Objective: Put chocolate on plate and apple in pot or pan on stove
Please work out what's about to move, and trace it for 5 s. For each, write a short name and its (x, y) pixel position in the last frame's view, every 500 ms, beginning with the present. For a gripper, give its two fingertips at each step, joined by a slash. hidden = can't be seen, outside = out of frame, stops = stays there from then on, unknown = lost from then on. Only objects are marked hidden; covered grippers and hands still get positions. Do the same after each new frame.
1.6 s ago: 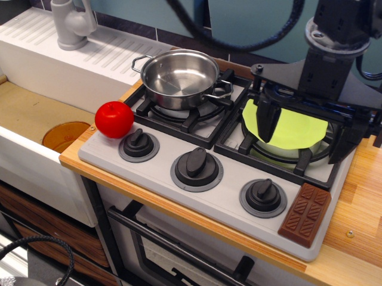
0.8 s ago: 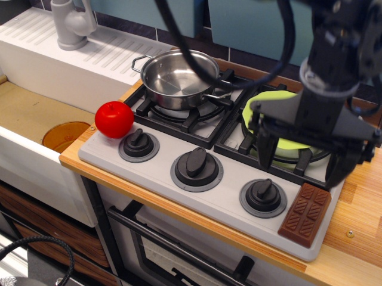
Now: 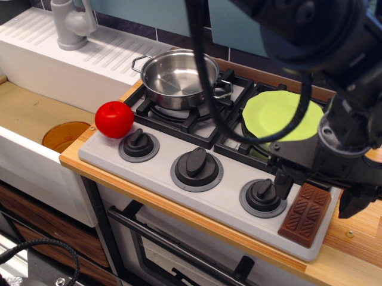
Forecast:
brown chocolate bar: (305, 215) (305, 215) (306, 215) (308, 216) (303, 234) (313, 189) (312, 142) (298, 102) (287, 105) (287, 115) (286, 125)
black gripper: (282, 198)/(343, 218) (281, 205)/(340, 224) (283, 211)/(336, 228) (288, 213)/(330, 227) (283, 229)/(322, 242) (291, 186)/(332, 201) (291, 141)/(332, 157) (279, 100)/(316, 115) (267, 98)/(304, 114) (259, 97)/(303, 115) (251, 95)/(302, 116)

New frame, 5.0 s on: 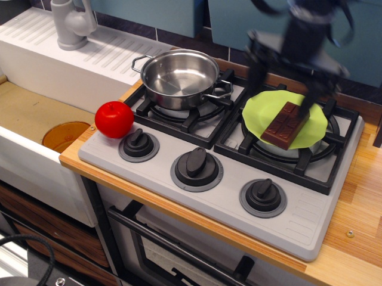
black gripper: (251, 95)/(302, 116) (240, 86)/(288, 107) (212, 75)/(258, 99) (161, 63)/(203, 91) (112, 63)/(150, 89) (96, 77)/(136, 102) (92, 87)/(131, 109) (90, 89)/(131, 111) (95, 92)/(134, 116) (85, 111)/(124, 134) (82, 122)/(119, 142)

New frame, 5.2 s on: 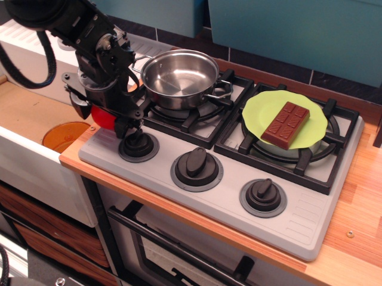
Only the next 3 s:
red apple: (109, 113) (109, 115) (104, 72) (128, 42) (158, 46) (176, 59) (187, 76)
black gripper: (84, 120)/(120, 138) (85, 121)/(119, 141) (79, 76)/(115, 99) (101, 44)/(140, 68) (131, 49)/(171, 72) (141, 56)/(181, 79) (139, 60)/(181, 84)

